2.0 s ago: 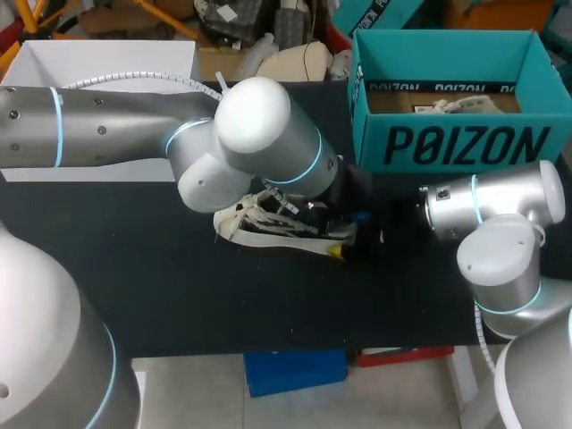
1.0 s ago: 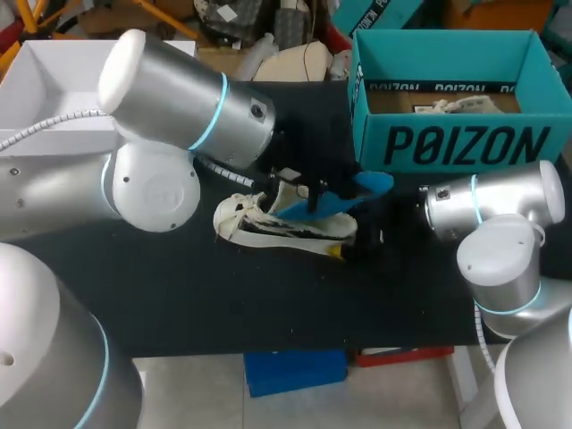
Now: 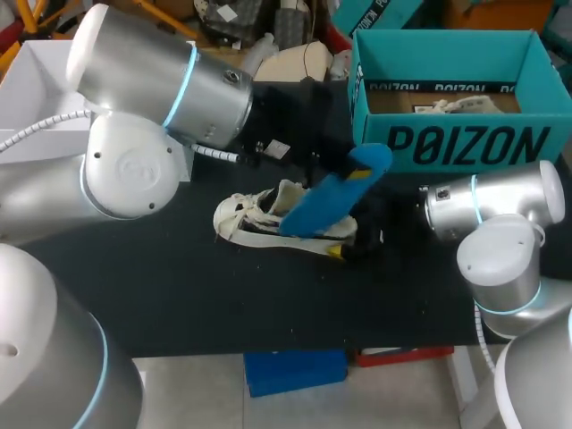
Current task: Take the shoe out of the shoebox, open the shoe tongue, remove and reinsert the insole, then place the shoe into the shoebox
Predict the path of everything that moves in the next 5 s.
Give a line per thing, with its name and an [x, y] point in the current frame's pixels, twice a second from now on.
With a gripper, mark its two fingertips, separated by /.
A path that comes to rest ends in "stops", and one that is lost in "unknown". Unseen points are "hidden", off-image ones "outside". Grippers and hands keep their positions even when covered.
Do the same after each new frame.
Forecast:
blue and white insole: [334, 191] [338, 190] [335, 181] [342, 170] [349, 160] [357, 150] stops
robot's left gripper: [370, 168]/[371, 172] [363, 145]/[364, 149] [347, 123]/[347, 126] [352, 94]/[352, 96] [359, 86]/[360, 89] stops

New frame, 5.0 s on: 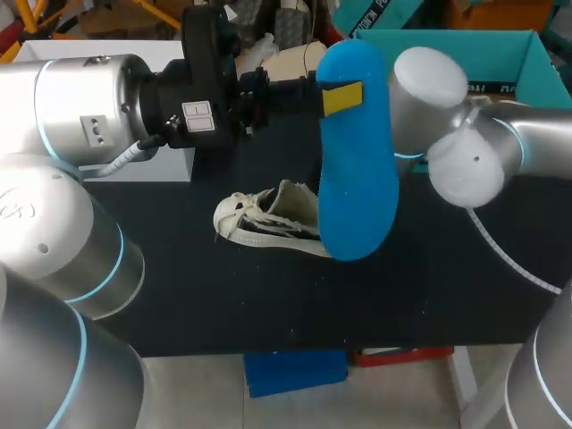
robot's right gripper: [327, 248]/[335, 214] [335, 253]/[343, 217] [339, 247]/[346, 212] [340, 248]/[347, 214] [341, 241]/[348, 204] [328, 228]/[335, 191] [308, 222]/[314, 186] [301, 211]/[304, 190] [307, 203]/[307, 203] [306, 202]/[306, 202] [310, 199]/[310, 199]

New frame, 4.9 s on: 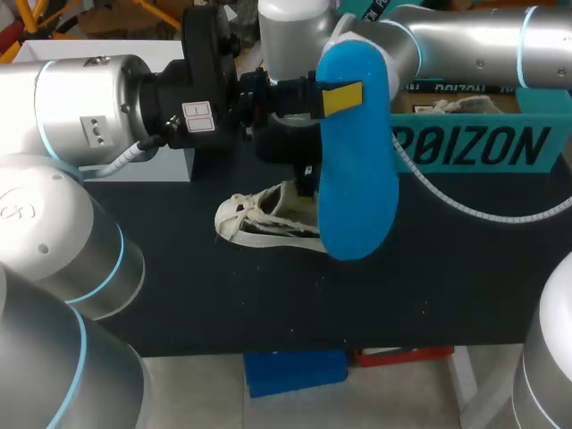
black and white canvas sneaker: [288, 219] [298, 211] [308, 203] [313, 198] [293, 199] [294, 213] [297, 215] stops
robot's right gripper: [307, 203]/[307, 203] [331, 186]/[331, 186] [333, 206]/[333, 206] [325, 200]/[326, 200] [308, 201]/[309, 201] [308, 211]/[309, 211] [292, 196]/[317, 199] [309, 186]/[334, 194] [327, 164]/[341, 185] [331, 165]/[339, 193] [331, 162]/[340, 191]

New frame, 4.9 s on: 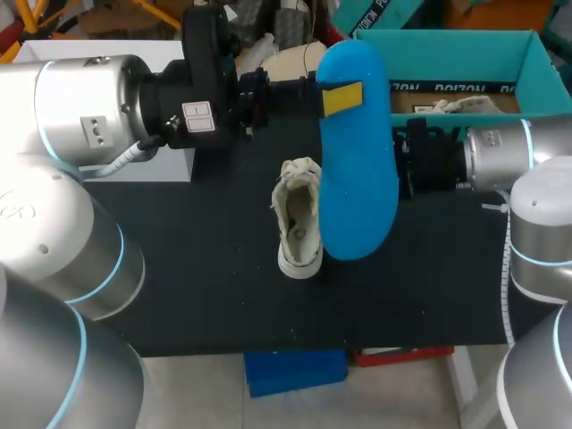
blue and white insole: [357, 150] [357, 150] [357, 150] [362, 147] [372, 189] [373, 201] [348, 233] [329, 249] [316, 253] [310, 251] [305, 248]
robot's left gripper: [360, 87]/[360, 90] [360, 87]/[360, 90] [360, 87]/[360, 90] [368, 106]/[368, 110] [373, 152]/[373, 157] [383, 183]/[383, 189] [352, 241]/[352, 246] [346, 247]/[346, 253] [327, 275]/[327, 280] [329, 283]/[329, 287] [318, 301]/[319, 303]

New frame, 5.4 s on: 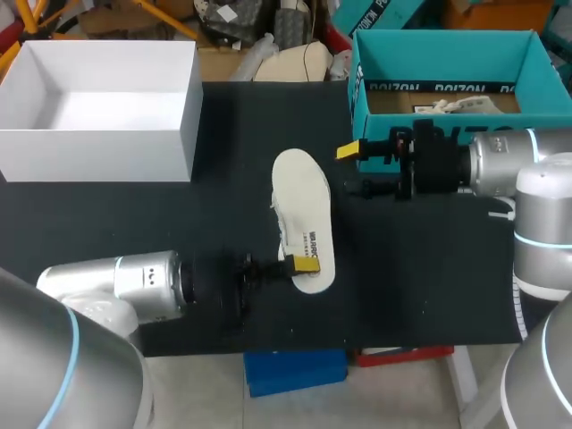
blue and white insole: [304, 220] [304, 198] [305, 196] stops
robot's left gripper: [318, 266]/[318, 268] [315, 241]/[315, 242] [316, 238]/[316, 240] [315, 238]/[315, 240] [315, 238]/[315, 240] [315, 238]/[315, 240] [303, 239]/[296, 252] [296, 242]/[270, 251] [295, 246]/[260, 245] [326, 218]/[289, 221] [328, 207]/[283, 213]
robot's right gripper: [336, 156]/[341, 186] [336, 156]/[340, 186] [330, 164]/[334, 192] [311, 175]/[316, 199] [306, 188]/[308, 201] [306, 189]/[306, 190] stops

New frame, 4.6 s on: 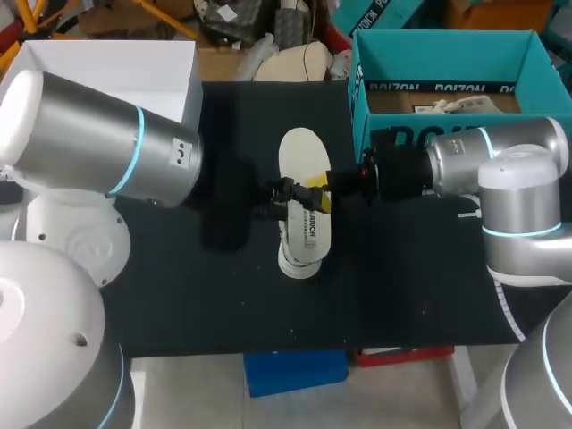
robot's left gripper: [329, 210]/[290, 217] [328, 208]/[281, 213] [331, 209]/[277, 218] [331, 222]/[274, 223] [335, 218]/[281, 220] [333, 200]/[280, 204] [329, 157]/[278, 164] [313, 129]/[264, 141] [311, 143]/[261, 154] [312, 187]/[258, 195] [308, 211]/[255, 223]

